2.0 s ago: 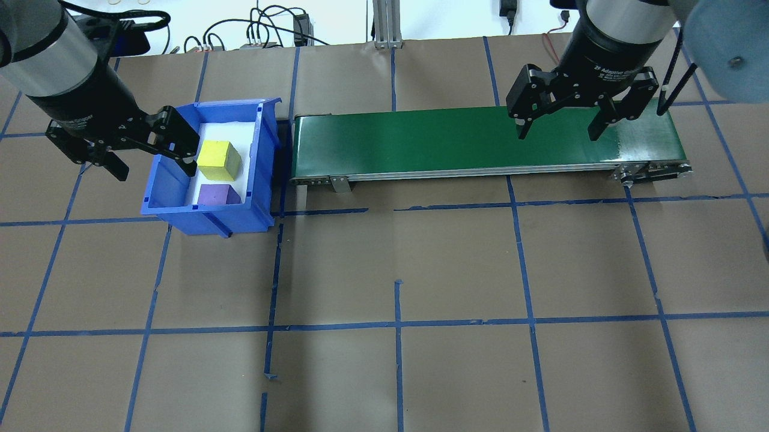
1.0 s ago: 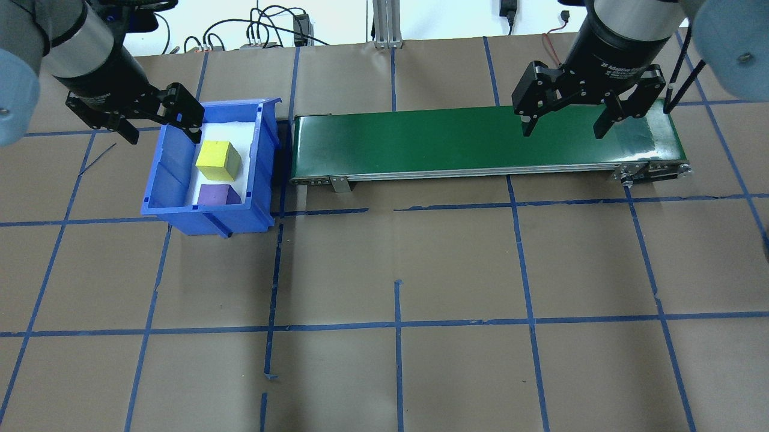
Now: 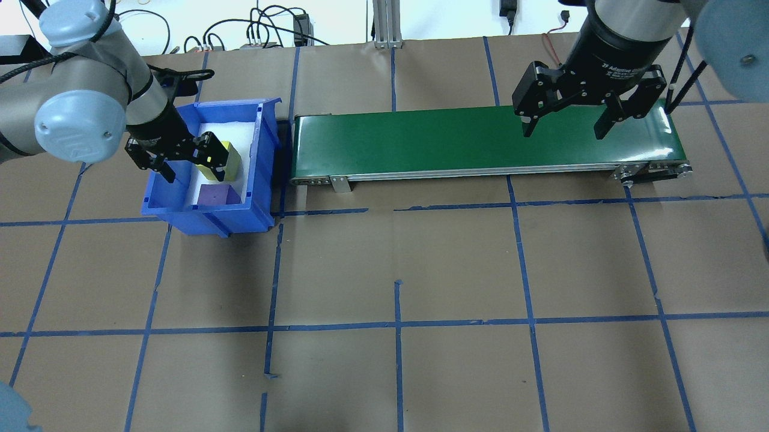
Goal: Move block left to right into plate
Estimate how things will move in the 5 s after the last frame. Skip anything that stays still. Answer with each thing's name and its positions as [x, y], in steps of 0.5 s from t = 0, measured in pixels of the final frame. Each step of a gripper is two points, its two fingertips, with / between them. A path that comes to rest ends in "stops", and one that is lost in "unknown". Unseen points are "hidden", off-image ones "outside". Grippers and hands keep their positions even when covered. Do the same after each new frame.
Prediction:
purple block: [219, 197] [219, 197] [209, 185] [193, 166] [197, 124] [279, 126] [330, 133] [343, 137] [358, 135] [373, 134] [390, 134]
robot's left gripper: [174, 179]/[220, 177] [189, 196]/[233, 194] [215, 209]/[227, 208] [199, 175]/[205, 175] [187, 115]/[195, 115] [279, 121]/[285, 120] [309, 127]/[351, 125] [301, 121]/[343, 118] [202, 103]/[246, 99] [192, 130]/[233, 126] [209, 163]/[240, 160]
robot's right gripper: [528, 131]/[595, 134] [528, 131]/[594, 133] [529, 129]/[596, 132] [530, 128]/[597, 130] [537, 118]/[605, 121] [556, 114]/[627, 112] [529, 123]/[597, 123] [529, 127]/[596, 128] [532, 128]/[598, 130] [540, 124]/[606, 128] [586, 106]/[648, 108]

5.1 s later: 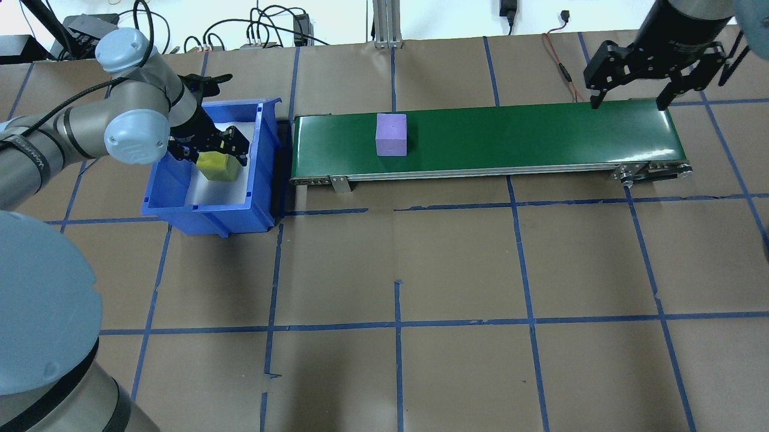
purple block: [392, 134] [407, 133] [423, 133] [438, 132] [455, 132] [471, 130] [487, 129] [504, 128] [520, 128] [537, 127] [553, 127]
yellow block: [219, 160] [214, 141] [226, 96] [291, 97] [335, 127] [353, 132] [368, 131] [385, 130] [401, 129] [418, 128] [434, 128]
robot's left gripper: [214, 167]/[238, 165] [217, 153]/[223, 152] [223, 88]/[230, 88] [296, 103]/[309, 101] [317, 134]/[358, 132] [291, 117]/[336, 115] [185, 130]/[242, 122] [139, 164]/[202, 151] [150, 169]/[213, 158] [178, 175]/[240, 168] [203, 168]/[263, 163]
robot's right gripper: [595, 105]/[657, 107] [642, 110]/[698, 110] [616, 112]/[662, 114] [610, 113]/[655, 115] [601, 103]/[644, 109] [591, 98]/[631, 110] [584, 97]/[624, 112] [583, 101]/[622, 115] [578, 103]/[617, 118] [570, 104]/[607, 121] [565, 108]/[605, 122]

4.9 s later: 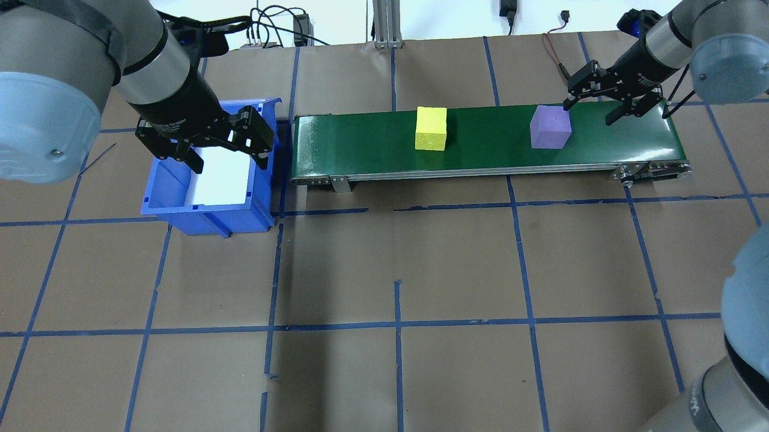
purple block: [550, 127] [568, 126] [586, 125] [620, 126] [648, 127] hidden hidden hidden hidden hidden hidden
yellow block: [431, 128] [448, 127] [465, 126] [481, 125] [497, 125] [513, 124] [530, 124] [547, 123] [564, 122] [580, 121] [596, 120]
robot's left gripper: [202, 168]/[263, 164] [202, 170]/[263, 157] [197, 164]/[257, 156] [180, 156]/[239, 156] [178, 160]/[238, 155] [171, 159]/[232, 154] [150, 160]/[214, 159] [165, 163]/[226, 160] stops
robot's right gripper: [566, 107]/[605, 121] [563, 108]/[604, 121] [569, 117]/[601, 126] [602, 127]/[617, 129] [705, 137]/[722, 136] outside outside outside [751, 145]/outside [632, 96]/[679, 105] [584, 96]/[626, 110]

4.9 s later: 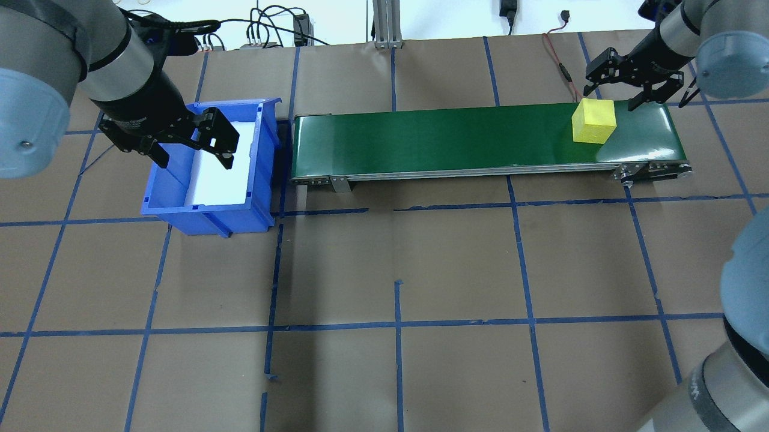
yellow block: [594, 120] [610, 120] [654, 127] [761, 186] hidden hidden hidden hidden hidden hidden hidden
robot's right gripper: [587, 93]/[628, 107] [595, 115]/[610, 120] [637, 126]/[650, 126] [766, 183]/outside outside outside outside outside outside [643, 159]/[703, 162] [536, 141]/[601, 141]

